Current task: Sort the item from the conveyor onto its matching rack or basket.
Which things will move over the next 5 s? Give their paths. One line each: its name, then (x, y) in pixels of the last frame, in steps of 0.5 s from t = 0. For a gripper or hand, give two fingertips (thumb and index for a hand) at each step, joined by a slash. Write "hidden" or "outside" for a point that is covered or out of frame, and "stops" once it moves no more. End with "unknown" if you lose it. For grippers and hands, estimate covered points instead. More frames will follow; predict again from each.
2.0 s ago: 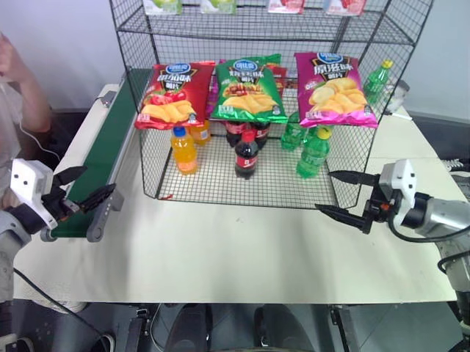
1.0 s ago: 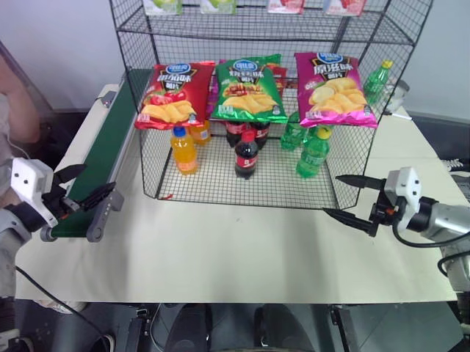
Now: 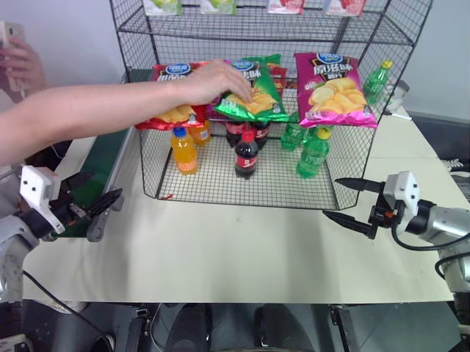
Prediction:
green chip bag: (250, 91) (117, 84) (24, 57) (50, 75) (73, 73) (137, 44) (143, 68) (142, 87) (122, 103) (107, 118) (100, 131)
left gripper: (95, 173)/(123, 190) (99, 172)/(125, 191) (96, 173)/(122, 192) (94, 173)/(122, 192) (91, 169)/(120, 188) (90, 166)/(120, 187) (87, 172)/(117, 194) (84, 176)/(114, 199) (76, 178)/(107, 204) (55, 181)/(88, 214) (23, 197)/(56, 229)
right gripper: (335, 180)/(322, 212) (332, 178)/(319, 210) (324, 176)/(313, 208) (320, 174)/(309, 207) (318, 174)/(308, 207) (316, 176)/(305, 208) (313, 175)/(303, 208) (307, 175)/(298, 209) (285, 181)/(281, 218) (255, 188)/(256, 228) (243, 188)/(242, 227)
hand on the left: (2, 50)/(10, 39) outside (29, 69)/(46, 63) (22, 57)/(35, 51) (21, 56)/(32, 56) (9, 48)/(18, 59) (10, 50)/(22, 62) (10, 54)/(23, 66) (4, 65)/(9, 76) (0, 62)/(1, 72) outside
hand on the right: (227, 87)/(250, 85) (82, 76)/(113, 85) (34, 55)/(51, 59) (35, 40)/(56, 31) (47, 49)/(63, 54) (114, 45)/(122, 40) (123, 67)/(131, 63) (116, 87)/(126, 84) (63, 124)/(76, 127) (29, 147)/(45, 153) outside

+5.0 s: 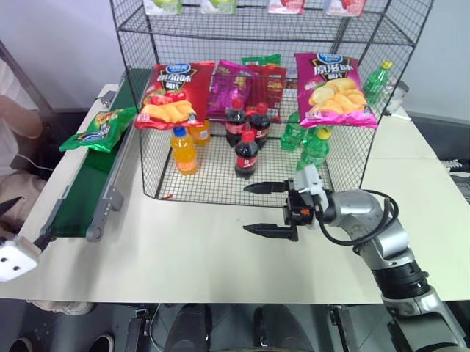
green chip bag: (100, 131) (83, 157) (74, 179) (68, 200) (73, 191) (90, 224) (174, 204) (201, 192) (215, 188) (221, 181) (227, 170)
left gripper: (23, 197)/(56, 229) (17, 192)/(49, 221) (28, 190)/(58, 220) (40, 188)/(73, 218) (62, 199)/(65, 205) (85, 219)/(82, 222) (162, 198)/(159, 201) (184, 182)/(181, 186) (199, 177)/(195, 180) (177, 171)/(178, 179) (148, 164)/(156, 177)
right gripper: (243, 188)/(242, 227) (244, 192)/(244, 231) (243, 194)/(244, 235) (245, 194)/(245, 235) (245, 190)/(244, 230) (248, 177)/(245, 216) (255, 188)/(261, 212) (248, 189)/(253, 210) (241, 198)/(243, 219) (242, 191)/(242, 198) (246, 169)/(246, 174)

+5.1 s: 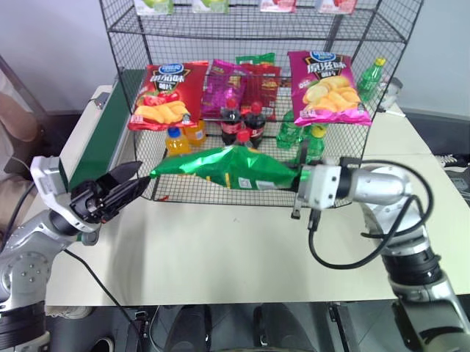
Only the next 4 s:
green chip bag: (228, 168) (233, 129) (246, 76) (249, 77) (251, 80) (249, 84) (239, 88) stops
left gripper: (142, 162)/(151, 177) (136, 157)/(150, 169) (133, 151)/(151, 163) (131, 149)/(151, 163) (123, 148)/(147, 163) (127, 156)/(151, 171) (131, 158)/(155, 174) (134, 161)/(158, 175) (132, 165)/(155, 180)
right gripper: (247, 164)/(247, 169) (255, 117)/(254, 123) (265, 70)/(264, 76) (268, 76)/(266, 82) (272, 81)/(270, 86) (270, 82)/(264, 92) (263, 65)/(243, 100) (247, 80)/(232, 117) (277, 101)/(252, 145)

